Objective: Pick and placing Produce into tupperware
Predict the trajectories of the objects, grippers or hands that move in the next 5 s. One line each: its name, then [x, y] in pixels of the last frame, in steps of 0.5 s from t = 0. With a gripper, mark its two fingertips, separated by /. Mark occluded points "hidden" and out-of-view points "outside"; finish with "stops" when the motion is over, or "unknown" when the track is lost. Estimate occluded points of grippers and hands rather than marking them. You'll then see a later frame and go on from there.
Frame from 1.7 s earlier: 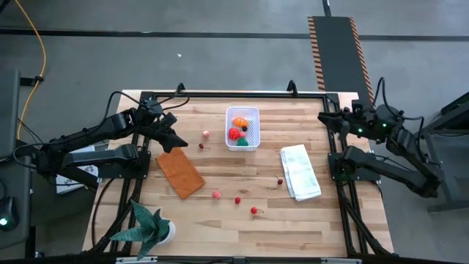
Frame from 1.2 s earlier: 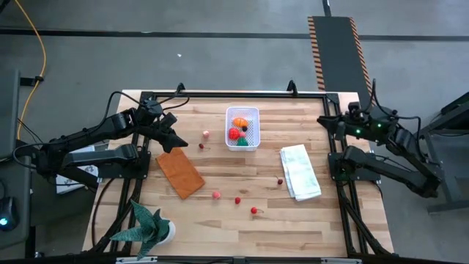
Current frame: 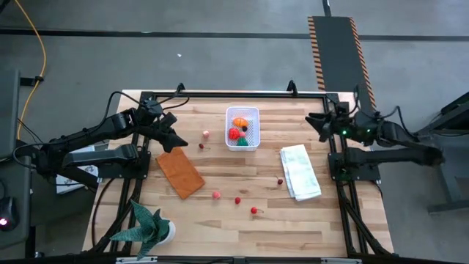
robot's right gripper: [304, 118]/[307, 115] [290, 142]/[294, 138] [293, 159]/[298, 155] [293, 171]/[300, 169] [291, 176]/[298, 175] [283, 179]/[290, 176] [281, 183]/[288, 180] [277, 182]/[284, 178] [276, 177]/[282, 174] [276, 176]/[282, 173] [277, 181]/[283, 177]

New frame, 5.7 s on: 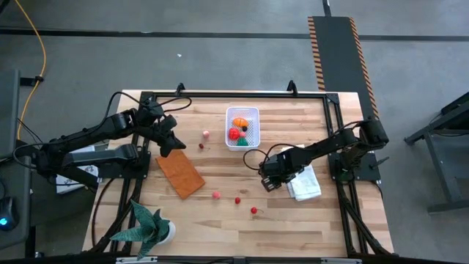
dark red cherry: hidden hidden hidden hidden hidden hidden hidden [317, 115] [325, 102] [333, 91] [321, 82]
robot's right gripper: [275, 184]/[281, 181] [274, 185]/[280, 182] [275, 185]/[279, 182] [275, 184]/[278, 182] [277, 174]/[280, 172] [284, 155]/[287, 154] [295, 147]/[297, 145] [312, 122]/[313, 120] [319, 106]/[320, 103] [327, 95]/[326, 92] [318, 87]/[318, 82]

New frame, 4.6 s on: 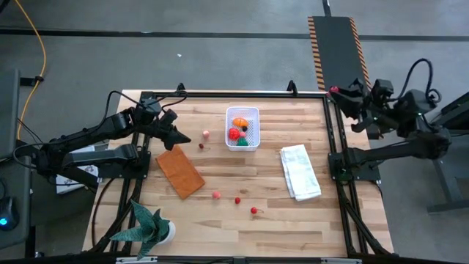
dark red cherry: [334, 89] [317, 81] [294, 83] [271, 85] [265, 91] [261, 96] hidden hidden hidden hidden hidden
robot's right gripper: [329, 92]/[328, 89] [314, 84]/[314, 79] [285, 77]/[285, 73] [265, 88]/[266, 85] [263, 93]/[265, 90] [259, 100]/[261, 96] [250, 105]/[252, 101] [246, 116]/[248, 113] [246, 126]/[247, 123] [250, 132]/[251, 129] [247, 134]/[249, 130]

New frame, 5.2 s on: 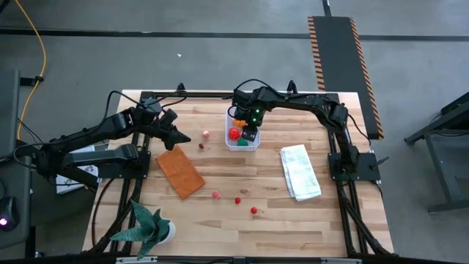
robot's left gripper: [190, 140]/[190, 140] [190, 140]/[190, 140] [190, 140]/[190, 140] [190, 140]/[190, 140] [190, 140]/[190, 140] [191, 139]/[191, 139] [191, 139]/[191, 139] [193, 135]/[193, 135] [192, 115]/[192, 115] [173, 103]/[173, 103] [155, 94]/[155, 95]
robot's right gripper: [247, 134]/[249, 129] [244, 129]/[246, 123] [243, 117]/[245, 111] [254, 106]/[256, 99] [279, 88]/[282, 81] [312, 77]/[314, 70] [329, 82]/[331, 75] [331, 89]/[332, 84] stops

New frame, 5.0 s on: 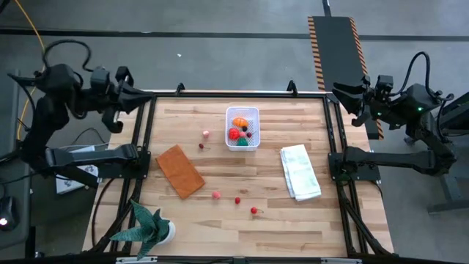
robot's left gripper: [155, 94]/[155, 95] [173, 106]/[173, 106] [188, 118]/[188, 118] [190, 120]/[191, 121] [190, 120]/[190, 120] [196, 119]/[199, 123] [202, 119]/[206, 124] [198, 130]/[202, 134] [203, 131]/[206, 135] stops
robot's right gripper: [331, 90]/[332, 84] [330, 90]/[331, 85] [330, 91]/[331, 85] [329, 92]/[330, 87] [328, 92]/[329, 87] [325, 97]/[327, 92] stops

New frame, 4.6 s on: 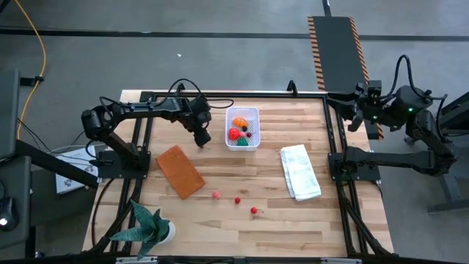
robot's left gripper: [202, 130]/[205, 135] [203, 133]/[206, 137] [206, 134]/[208, 138] [209, 132]/[212, 136] [210, 134]/[212, 138] [210, 133]/[212, 138] [208, 132]/[211, 139] [209, 134]/[212, 140] stops

